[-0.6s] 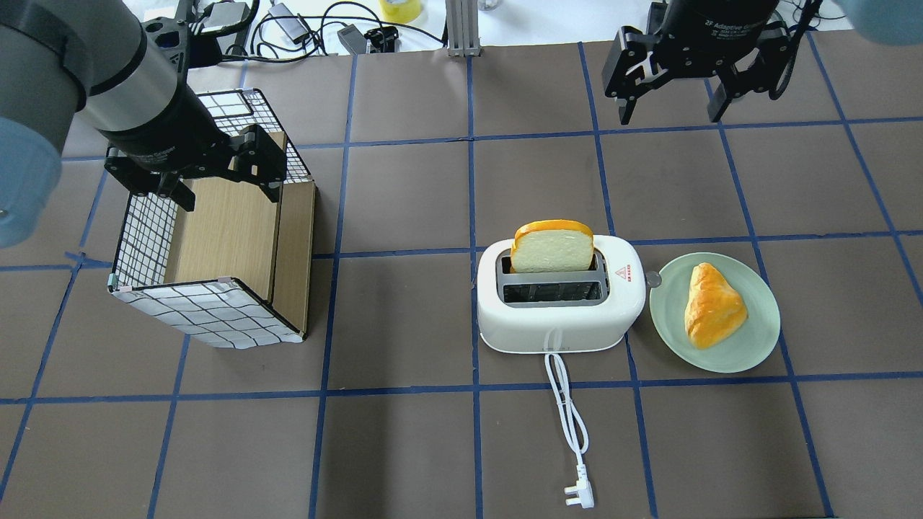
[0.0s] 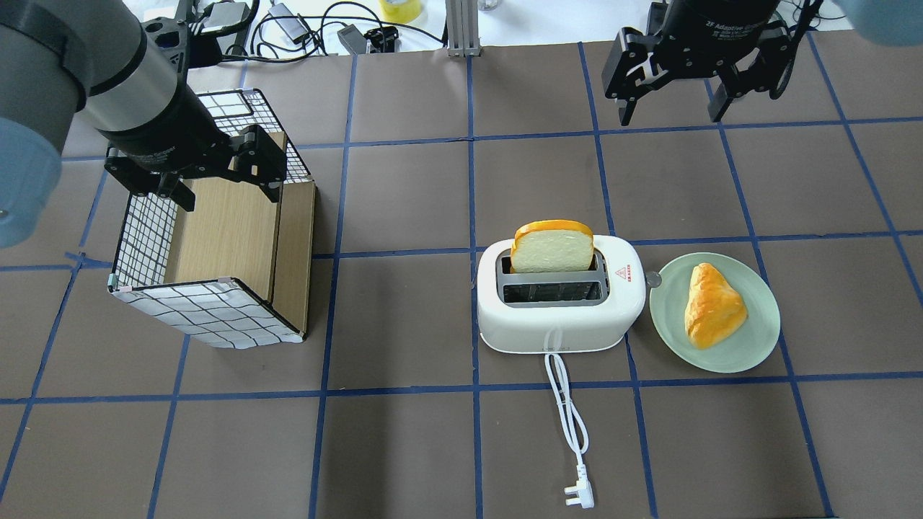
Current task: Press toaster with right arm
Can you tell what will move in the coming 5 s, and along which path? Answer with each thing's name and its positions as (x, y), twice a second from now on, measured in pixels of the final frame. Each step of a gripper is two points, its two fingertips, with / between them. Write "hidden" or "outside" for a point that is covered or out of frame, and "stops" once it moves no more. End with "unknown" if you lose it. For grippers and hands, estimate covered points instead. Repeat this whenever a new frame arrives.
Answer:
robot's right gripper: (629, 117)/(711, 116) (632, 122)/(710, 121) (690, 163)/(715, 164) (701, 205)/(701, 205) (675, 240)/(675, 240) (667, 263)/(667, 263) (660, 266)/(660, 266) (658, 268)/(658, 268) (653, 276)/(653, 276) stops

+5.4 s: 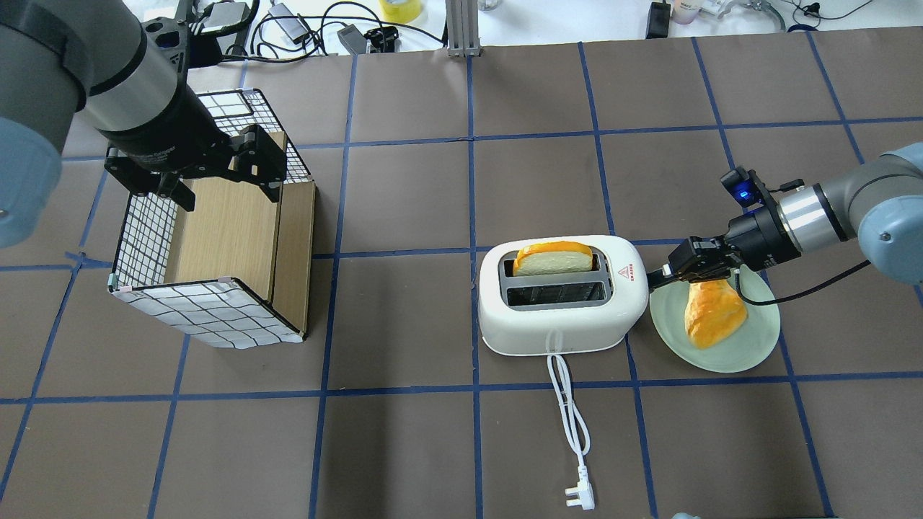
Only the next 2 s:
robot's right gripper: (653, 278)/(653, 278) (687, 244)/(687, 244) (719, 190)/(719, 190) (685, 172)/(685, 172) (656, 144)/(660, 144)

